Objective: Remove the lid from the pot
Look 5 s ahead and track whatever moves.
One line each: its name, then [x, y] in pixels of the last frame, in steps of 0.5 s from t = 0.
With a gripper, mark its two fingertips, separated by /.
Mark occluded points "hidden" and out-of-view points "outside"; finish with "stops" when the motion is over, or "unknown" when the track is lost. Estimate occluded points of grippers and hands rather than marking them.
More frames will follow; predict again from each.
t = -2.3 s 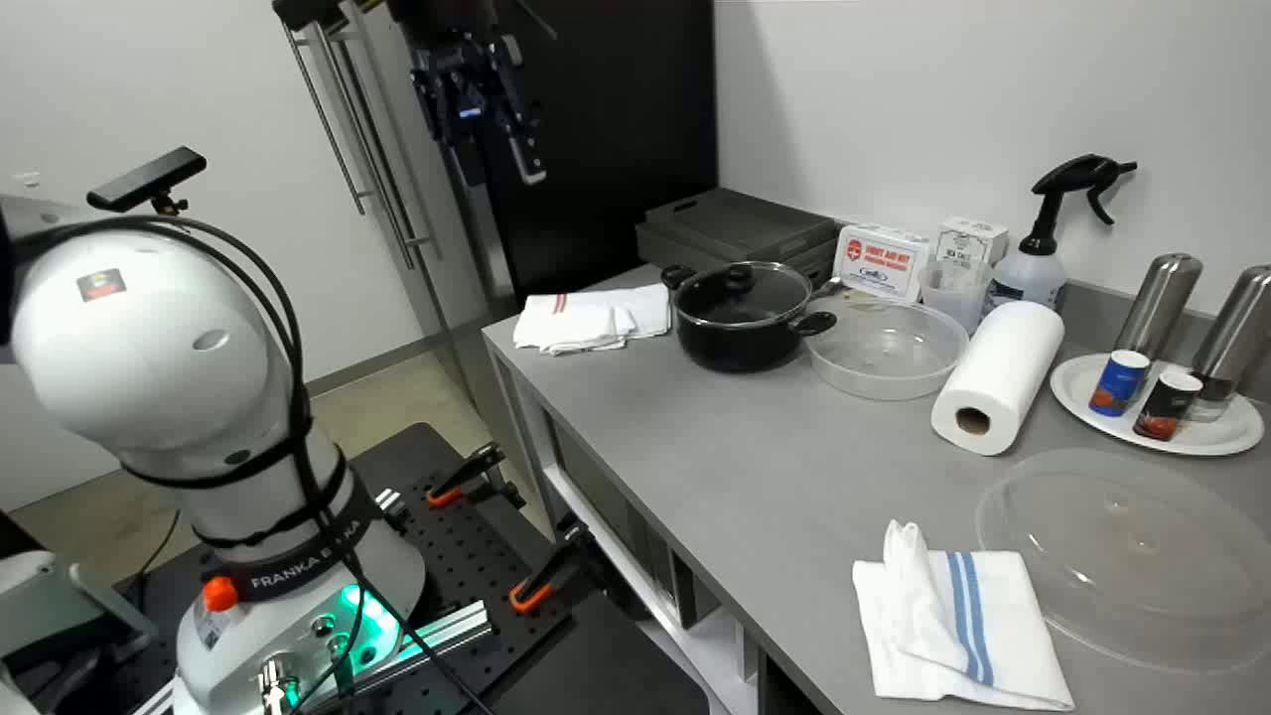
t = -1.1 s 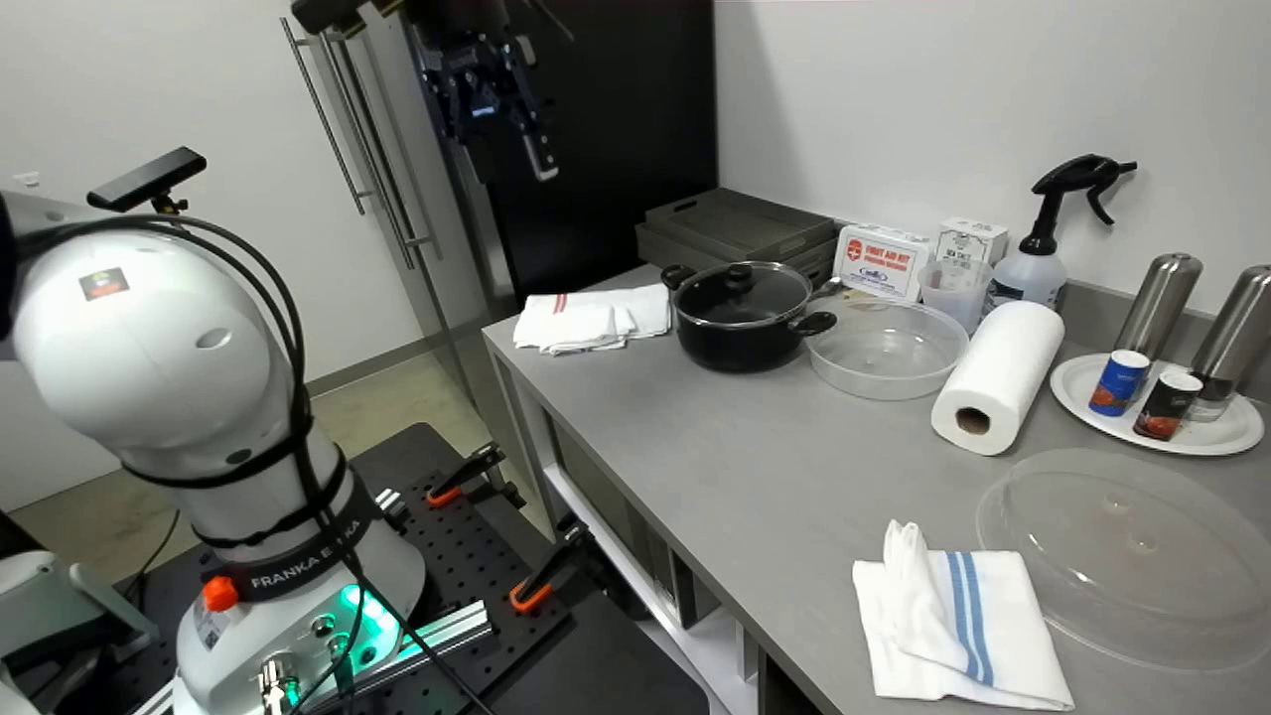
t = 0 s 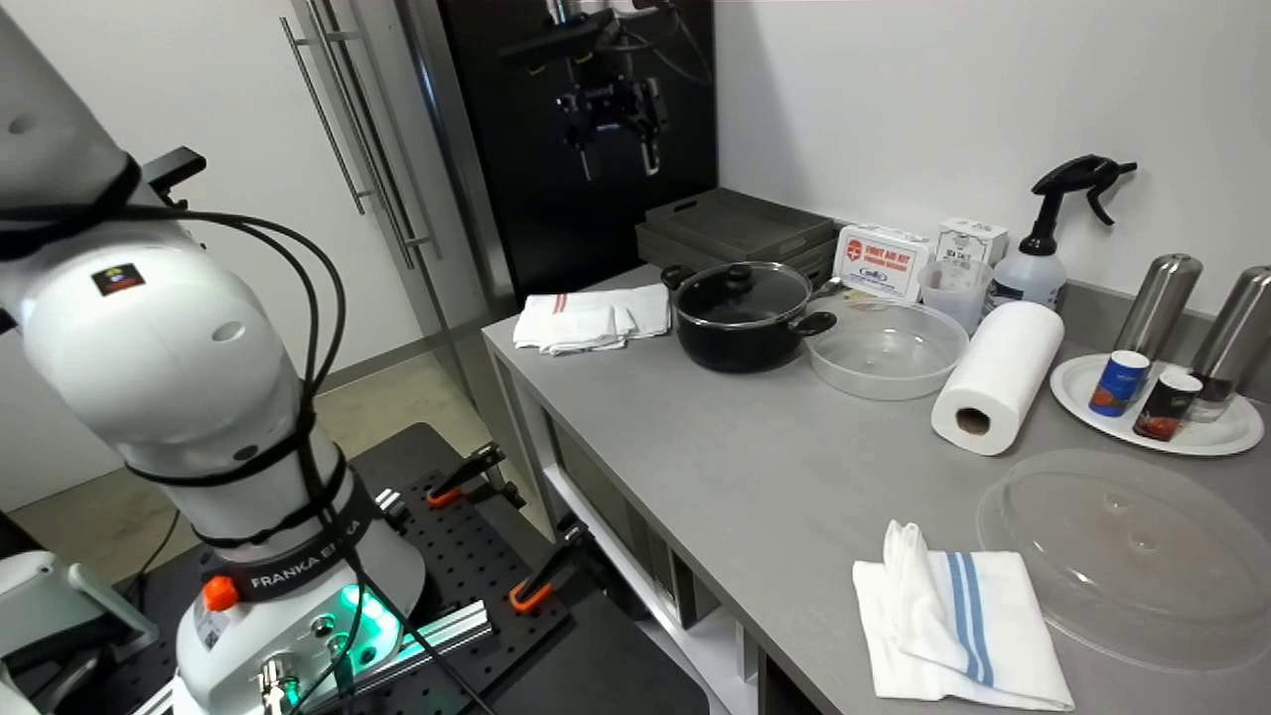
glass pot lid with black knob: [741, 292] [741, 292] [741, 292] [741, 292] [741, 292] [741, 292] [741, 292] [741, 292] [741, 290] [740, 288] [729, 263]
gripper: [655, 172]/[601, 177] [693, 186]/[643, 187] [715, 198]/[668, 197] [742, 211]/[697, 209] [763, 233]/[718, 229] [763, 262]/[720, 256] [761, 269]/[718, 261] [759, 280]/[719, 272] [752, 280]/[730, 276] [750, 279]/[728, 275] [738, 249]/[715, 246]

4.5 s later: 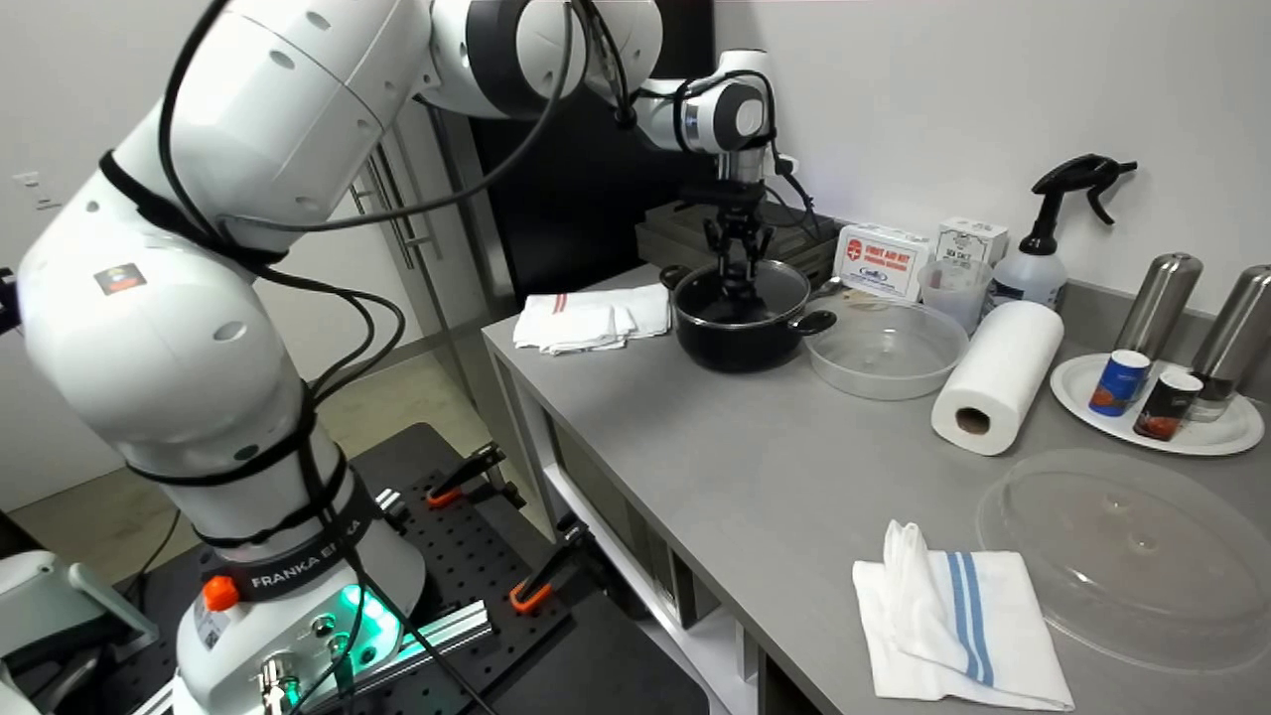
glass pot lid with black knob: [741, 290] [729, 265] [733, 242] [758, 242] [783, 253] [800, 285] [806, 332] [811, 370] [824, 391] [848, 387] [864, 403]
gripper: [751, 279]/[728, 275] [738, 251]/[716, 249] [741, 227]/[717, 226] [769, 225]/[743, 223] [796, 229]/[769, 223] [810, 267]/[785, 253] [814, 323]/[791, 304] [817, 367]/[795, 346] [831, 389]/[810, 368] [858, 378]/[836, 358] [871, 400]/[850, 380]

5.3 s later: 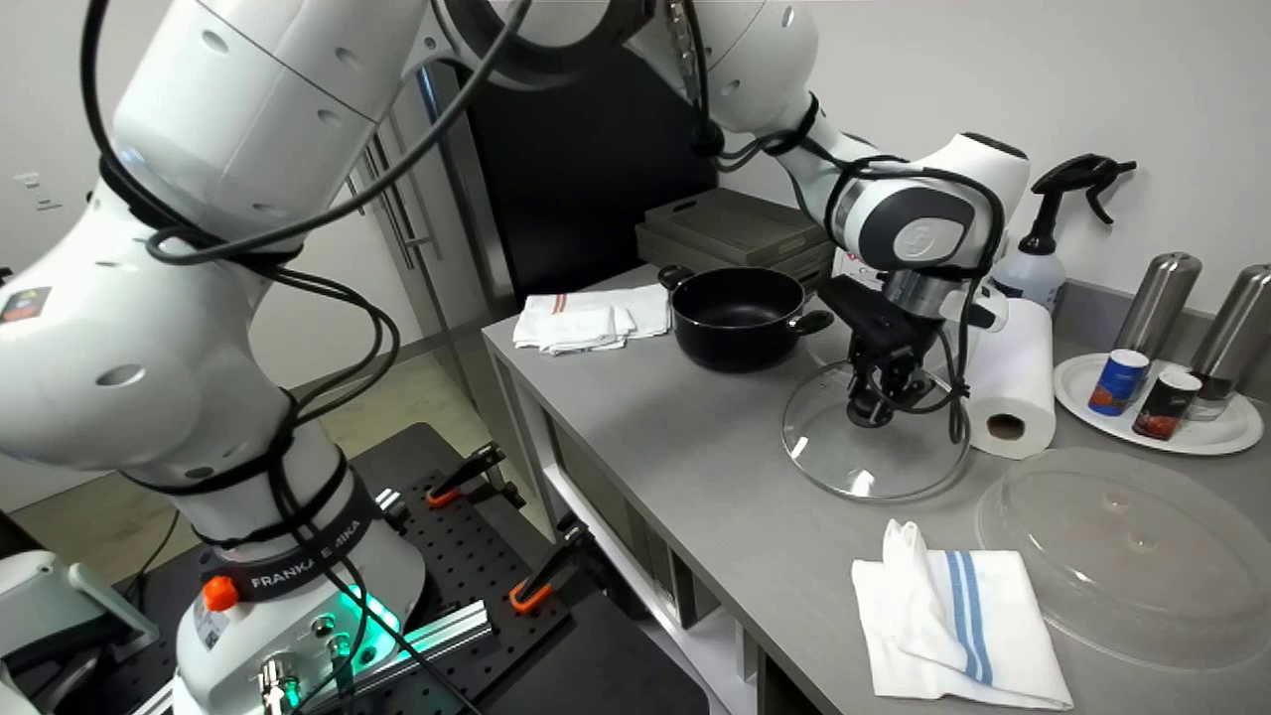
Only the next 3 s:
glass pot lid with black knob: [874, 427] [877, 451] stops
gripper: [875, 423]/[855, 401] [882, 449]/[863, 426] [884, 450]/[865, 426] [885, 450]/[866, 426] [893, 449]/[860, 409] [887, 435]/[852, 392] [893, 389]/[853, 350]

